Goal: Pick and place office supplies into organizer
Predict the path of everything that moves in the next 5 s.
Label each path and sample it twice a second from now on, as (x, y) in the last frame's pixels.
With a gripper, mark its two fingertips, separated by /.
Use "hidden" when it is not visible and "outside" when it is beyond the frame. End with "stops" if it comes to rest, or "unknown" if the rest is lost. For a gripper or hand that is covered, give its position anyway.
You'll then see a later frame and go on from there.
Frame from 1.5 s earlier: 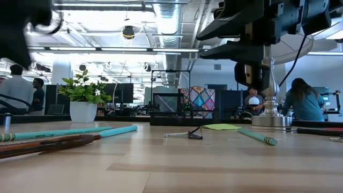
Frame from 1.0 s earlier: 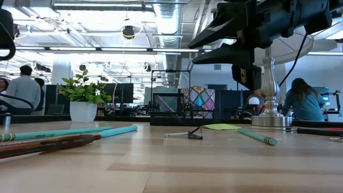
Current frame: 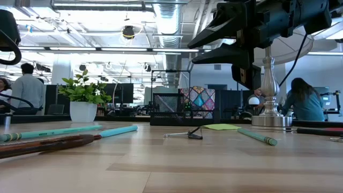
green pencil: (50, 132) (50, 132) (50, 132) (50, 132) (52, 132) (54, 131) (86, 118) (121, 103) (137, 92) (153, 81) (163, 66)
robot's left gripper: outside outside (16, 136)/(27, 135) outside outside outside (34, 109)/(34, 109) (104, 66)/(104, 66) (131, 4)/(131, 4) (141, 48)/(141, 48) (150, 44)/(150, 44)
robot's right gripper: (190, 47)/(193, 60) (194, 47)/(196, 59) (213, 66)/(215, 78) (215, 67)/(217, 78) (215, 67)/(217, 78) (215, 67)/(217, 79) (215, 65)/(216, 77) outside/(242, 11) outside/(316, 6) (262, 23)/(263, 42) (262, 25)/(264, 45)

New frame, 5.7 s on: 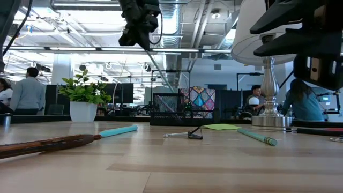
green pencil: (160, 72) (156, 75) (164, 91) (162, 97) stops
brown pen: (45, 145) (45, 145) (45, 145) (45, 145) (45, 145) (45, 145) (45, 145) (45, 145) (46, 144) (51, 144) (61, 142)
robot's left gripper: (147, 49)/(147, 49) (145, 52)/(145, 52) (156, 70)/(156, 70) (156, 64)/(159, 62) (153, 12)/(156, 9) outside (49, 49)/(58, 48) outside outside outside outside
robot's right gripper: (255, 33)/(258, 51) (252, 35)/(255, 52) (253, 35)/(256, 53) (254, 34)/(256, 52) (258, 34)/(260, 53) (263, 33)/(263, 53) (242, 22)/(243, 42) (246, 15)/(247, 36) (238, 19)/(240, 39) (244, 15)/(245, 36) (242, 13)/(243, 34)

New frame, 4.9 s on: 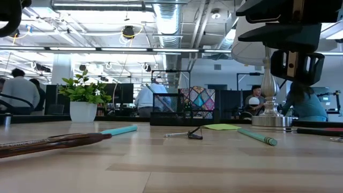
brown pen: (52, 143) (98, 139) (125, 137) (125, 137) (125, 137) (125, 137) (126, 137) (129, 136) (131, 135) stops
robot's left gripper: outside (89, 42)/(89, 42) (131, 23)/(131, 22) (83, 45)/(83, 45) outside outside outside outside stops
robot's right gripper: (242, 14)/(244, 35) outside outside outside/(247, 15) outside/(232, 9) outside (65, 71)/(73, 81) (91, 128)/(99, 129) (85, 120)/(93, 122) (89, 121)/(96, 121) (88, 122)/(95, 123)

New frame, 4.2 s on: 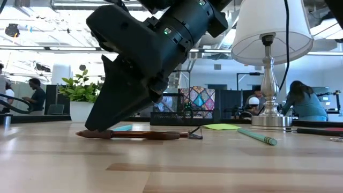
brown pen: (132, 135) (132, 135) (132, 135) (132, 135) (131, 131) (120, 106) (107, 51) (138, 14) (143, 44) (148, 63) (155, 76)
robot's right gripper: (91, 125)/(98, 126) (89, 120)/(96, 121) (87, 139)/(95, 138) (90, 144)/(95, 143) (90, 142)/(92, 142) (65, 103)/(66, 105) (78, 25)/(79, 27) outside (133, 33)/(134, 34) (155, 60)/(155, 60) (153, 74)/(153, 74)

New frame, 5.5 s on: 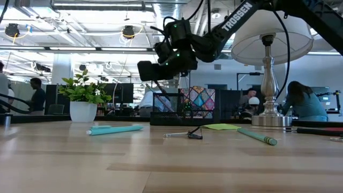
brown pen: (162, 89) (161, 94) (161, 98) stops
robot's left gripper: outside outside outside outside outside (66, 11)/(69, 10) (94, 41)/(99, 38) (37, 19)/(42, 17) (67, 60)/(71, 55) (76, 90)/(81, 83) (72, 124)/(82, 118)
robot's right gripper: (152, 79)/(152, 79) (146, 84)/(151, 84) (139, 57)/(145, 56) outside outside outside/(202, 5) outside outside outside outside outside

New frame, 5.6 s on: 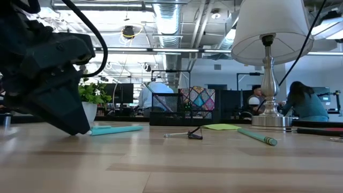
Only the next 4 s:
turquoise pen: (115, 130) (113, 128) (111, 126) (110, 124) (115, 121) (118, 117) (111, 105) (107, 99) (109, 97)
robot's left gripper: (79, 134)/(88, 133) (78, 137)/(86, 138) (74, 138)/(76, 139) (75, 125)/(75, 125) (89, 109)/(89, 109) (91, 107)/(91, 107) (94, 79)/(94, 79) (86, 68)/(86, 68) (86, 68)/(86, 68)
robot's right gripper: outside outside outside outside outside outside (176, 35)/(174, 40) (123, 52)/(123, 57) (111, 64)/(112, 68)

